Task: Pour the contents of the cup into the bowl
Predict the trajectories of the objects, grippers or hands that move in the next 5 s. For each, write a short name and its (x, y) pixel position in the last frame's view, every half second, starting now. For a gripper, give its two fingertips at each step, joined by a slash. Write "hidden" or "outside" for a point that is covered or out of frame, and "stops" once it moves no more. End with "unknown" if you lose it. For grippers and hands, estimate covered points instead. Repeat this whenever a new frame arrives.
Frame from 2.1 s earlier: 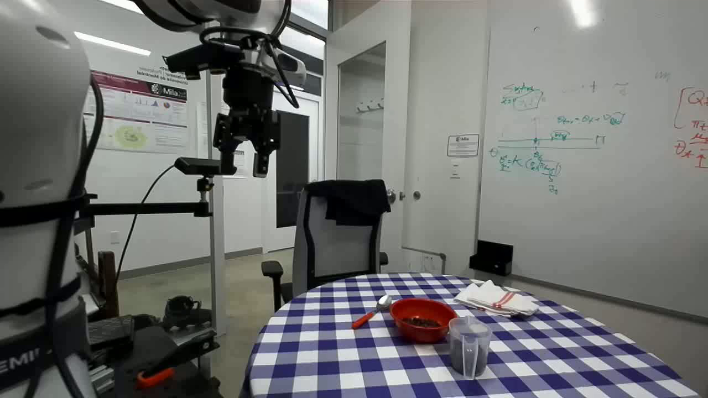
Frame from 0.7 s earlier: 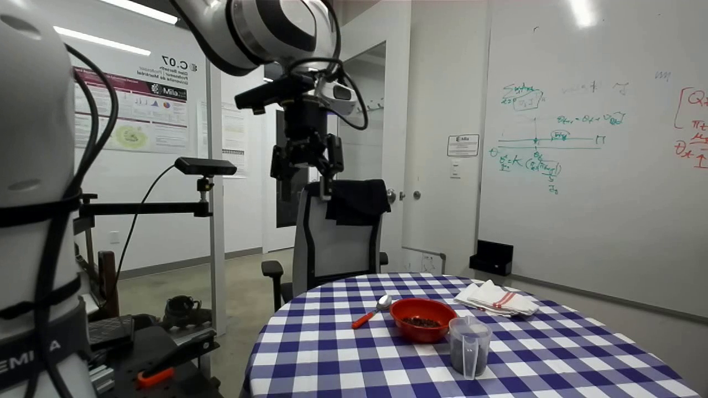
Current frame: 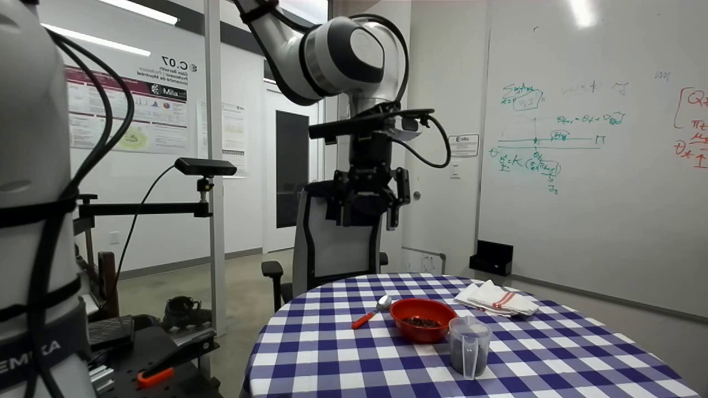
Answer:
clear plastic measuring cup: (469, 347) (469, 347) (469, 347) (469, 347) (469, 347) (469, 347) (469, 347) (470, 347) (476, 347) (475, 342) (471, 324)
gripper: (391, 230)/(349, 228) (428, 264)/(382, 261) (450, 286)/(405, 282) (475, 309)/(428, 304) (491, 328)/(441, 321) (494, 340)/(445, 333) (501, 343)/(452, 336) (494, 349)/(458, 343) (486, 352)/(469, 349) (486, 350)/(470, 348) (483, 322)/(469, 322)

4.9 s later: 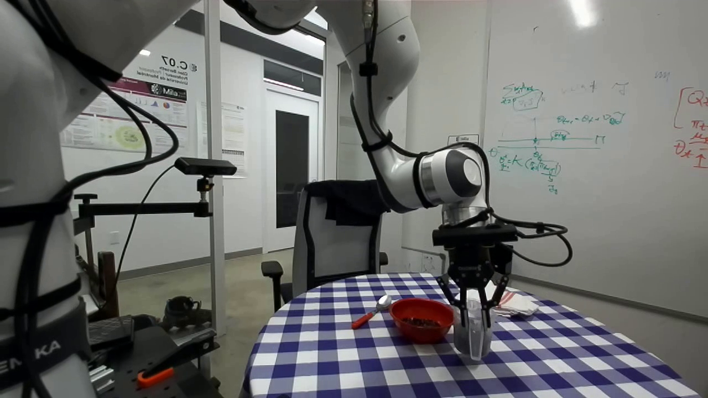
clear plastic measuring cup: (472, 329) (467, 310) (465, 294) (467, 282) (467, 274) (464, 272) (459, 267) (461, 258) (465, 254) stops
gripper: (486, 332)/(470, 331) (479, 301)/(465, 303) (485, 277)/(474, 282) (479, 264)/(470, 270) (475, 251)/(469, 258) (470, 250)/(466, 256) (460, 243)/(457, 249) (458, 233)/(458, 238) (458, 229)/(459, 234) (457, 227)/(458, 232) (457, 224)/(458, 229)

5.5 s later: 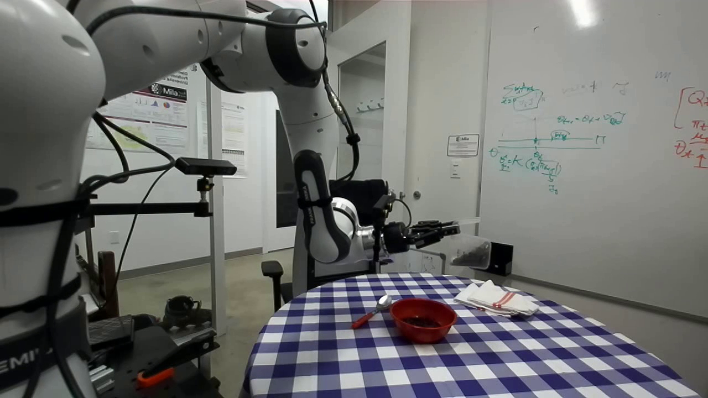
clear plastic measuring cup: (468, 247) (468, 248) (468, 248) (467, 244) (467, 240) (464, 269) (462, 298) (458, 325) (449, 346) (442, 351) (444, 351)
gripper: (457, 224)/(458, 227) (457, 224)/(458, 227) (458, 224)/(458, 228) (457, 224)/(458, 227) (455, 217)/(456, 219) (456, 222)/(456, 225) (456, 242)/(454, 246) (459, 292)/(453, 298) (459, 315)/(449, 322) (453, 325)/(439, 330) (447, 319)/(431, 320)

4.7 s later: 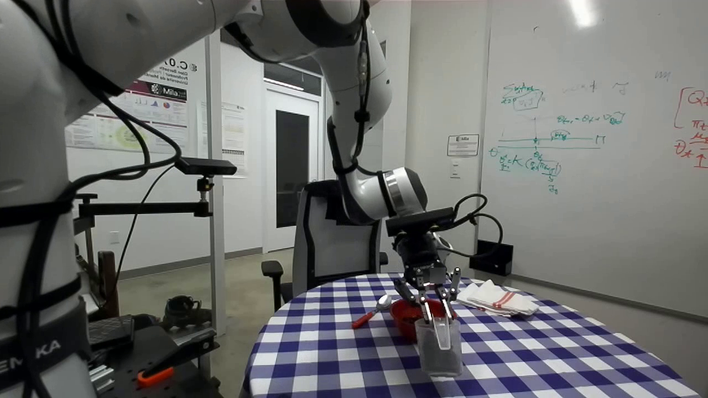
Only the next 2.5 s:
clear plastic measuring cup: (439, 347) (449, 353) (458, 360) (467, 370) (460, 381) (456, 384)
gripper: (452, 322)/(436, 325) (442, 323)/(427, 323) (445, 344)/(431, 341) (456, 370)/(444, 365) (444, 386)/(434, 379) (453, 364)/(433, 350)

